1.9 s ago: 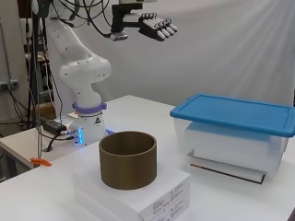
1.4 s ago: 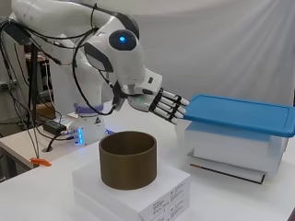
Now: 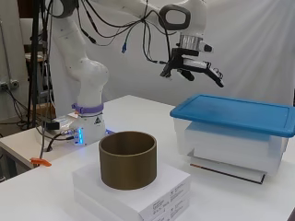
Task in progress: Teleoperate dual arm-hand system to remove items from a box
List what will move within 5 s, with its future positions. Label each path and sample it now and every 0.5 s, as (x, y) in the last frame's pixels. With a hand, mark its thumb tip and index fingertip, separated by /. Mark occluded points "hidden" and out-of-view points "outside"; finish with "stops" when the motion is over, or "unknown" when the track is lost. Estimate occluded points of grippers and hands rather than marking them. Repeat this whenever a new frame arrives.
blue plastic lid: (236, 113) (236, 113) (245, 115) (254, 116) (261, 117) (261, 117) (261, 117) (261, 117) (269, 110) (265, 115) (265, 115)
clear plastic bin: (232, 139) (232, 139) (240, 140) (249, 141) (256, 142) (256, 142) (256, 142) (256, 143) (262, 139) (258, 143) (258, 143)
flat white box: (231, 139) (231, 139) (239, 140) (247, 141) (253, 142) (253, 142) (253, 142) (253, 143) (260, 139) (255, 142) (255, 142)
dark hardcover book: (232, 161) (232, 161) (239, 163) (247, 164) (253, 166) stops
five-fingered robot hand: (193, 79)/(223, 85) (162, 83)/(190, 90) (173, 86)/(199, 86) (184, 89)/(208, 81) (191, 86)/(212, 72) (191, 88)/(215, 78) (195, 107)/(218, 104) (198, 109)/(223, 109) (213, 83)/(231, 72) (218, 60)/(230, 54) (221, 57)/(231, 58)

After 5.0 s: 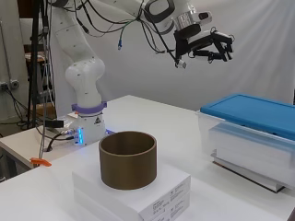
blue plastic lid: (265, 115) (265, 115) (266, 115) (265, 115) (273, 116) (269, 116) (268, 116) (268, 116) (268, 116) (264, 120) (256, 125)
five-fingered robot hand: (221, 57)/(231, 58) (189, 90)/(211, 82) (191, 110)/(205, 111) (210, 89)/(233, 92) (203, 120)/(215, 123) (200, 109)/(218, 112) (205, 101)/(229, 100) (203, 112)/(228, 104) (207, 118)/(226, 110) (203, 105)/(218, 100) (190, 93)/(203, 90)

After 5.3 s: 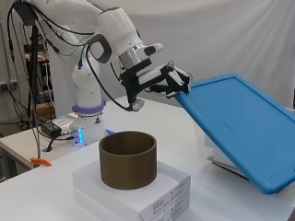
blue plastic lid: (248, 128) (271, 116) (273, 115) (289, 95) hidden hidden hidden hidden hidden hidden hidden
five-fingered robot hand: (176, 92)/(189, 89) (210, 89)/(223, 86) (214, 94)/(227, 89) (239, 58)/(251, 54) (239, 67)/(251, 65) (239, 75)/(250, 76) (229, 83)/(241, 84) (220, 91)/(232, 93) (210, 99)/(222, 101) (222, 107)/(237, 113) (234, 112)/(257, 120)

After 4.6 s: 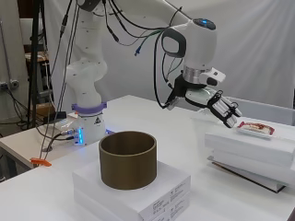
red and white snack packet: (256, 128) (256, 128) (254, 128) (253, 127) (252, 127) (249, 109) (248, 76) (214, 85) (165, 112) (130, 134) hidden
five-fingered robot hand: (224, 109)/(240, 115) (237, 112)/(261, 122) (240, 120)/(264, 125) (250, 117)/(275, 121) (246, 123)/(268, 128) (244, 104)/(260, 106) (240, 68)/(255, 67) (207, 76)/(221, 73) (162, 102)/(173, 97) (142, 115)/(143, 122) (159, 105)/(147, 127)

